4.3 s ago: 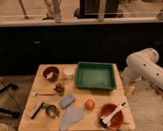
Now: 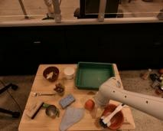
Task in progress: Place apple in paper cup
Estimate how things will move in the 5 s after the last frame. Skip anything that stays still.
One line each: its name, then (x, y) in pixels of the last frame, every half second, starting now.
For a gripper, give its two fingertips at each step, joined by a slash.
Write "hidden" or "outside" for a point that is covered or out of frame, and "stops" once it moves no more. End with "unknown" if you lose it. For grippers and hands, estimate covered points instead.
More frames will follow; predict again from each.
red apple: (90, 105) (90, 105) (90, 105) (90, 105) (90, 105) (90, 105) (90, 105) (89, 105) (89, 101) (88, 98) (87, 95)
orange-red bowl: (111, 117) (112, 117) (112, 116) (116, 116) (119, 115) (119, 116) (118, 117) stops
white dish brush with black bristles: (111, 116) (111, 116) (110, 116) (116, 113) (122, 110) (124, 110) (125, 110) stops
robot's right gripper: (97, 117)/(92, 98) (96, 116)/(92, 98) (96, 116)/(92, 99) (96, 115)/(92, 97) (94, 115)/(89, 97) (93, 115)/(86, 97) (92, 113)/(85, 99) (90, 108)/(88, 104) (89, 106)/(89, 105) (89, 104)/(88, 103) (89, 100)/(88, 99)

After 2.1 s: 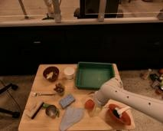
red apple: (90, 105) (90, 105) (90, 105) (89, 104) (88, 101) (87, 97) (86, 94) (86, 91) (84, 88) (82, 86) (80, 84)
orange-red bowl: (119, 115) (119, 116) (118, 117) stops
robot's right gripper: (94, 115)/(88, 97) (93, 115)/(85, 97) (92, 112)/(85, 100) (90, 108)/(88, 105) (89, 105)/(89, 104) (89, 103)/(89, 102) (89, 99)/(88, 98) (84, 91)/(84, 90) (81, 87)/(81, 86) (79, 84)/(78, 83) (76, 82)/(75, 81)

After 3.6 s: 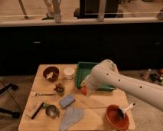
red apple: (85, 90) (83, 88) (82, 86) (80, 84) (78, 82) (76, 79) (74, 77) (72, 75) (71, 73) (69, 71) (67, 69)
robot's right gripper: (84, 90)/(83, 89) (81, 87)/(80, 86) (78, 84)/(77, 83) (75, 81)/(75, 80) (73, 79)/(72, 78) (71, 76)/(70, 75) (69, 75)/(69, 74) (67, 74)/(67, 73) (66, 72)/(66, 71) (66, 71)/(65, 70) (65, 69)/(65, 69)

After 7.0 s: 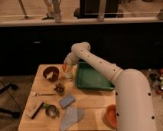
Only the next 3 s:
robot's right gripper: (65, 67)/(65, 66) (65, 66)/(64, 66) (66, 66)/(66, 65) (67, 68)/(67, 67) (67, 69)/(67, 68) (68, 69)/(67, 68) (72, 71)/(65, 65)

